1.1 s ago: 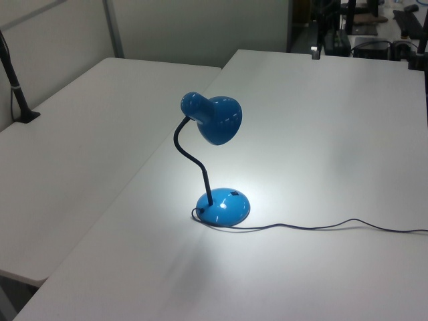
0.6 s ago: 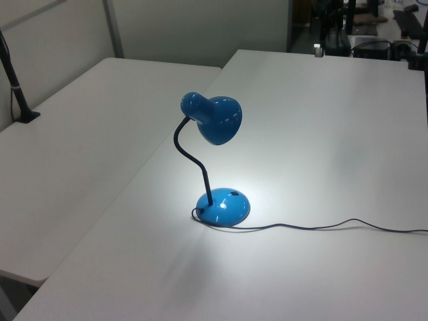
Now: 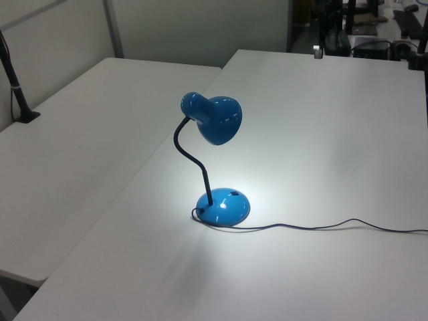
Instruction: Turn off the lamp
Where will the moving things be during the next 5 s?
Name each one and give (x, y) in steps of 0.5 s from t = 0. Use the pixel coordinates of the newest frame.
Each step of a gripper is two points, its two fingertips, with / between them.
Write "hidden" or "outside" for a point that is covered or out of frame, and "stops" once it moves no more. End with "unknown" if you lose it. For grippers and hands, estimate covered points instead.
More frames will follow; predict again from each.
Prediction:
gripper: (333, 49)/(319, 59) (329, 58)/(318, 66) (308, 83)/(308, 83) (276, 128)/(276, 128) (253, 165)/(253, 165) (245, 190)/(245, 190) (240, 190)/(240, 190) (238, 189)/(238, 189) (238, 193)/(238, 193) (239, 194)/(239, 194) (244, 189)/(244, 189)

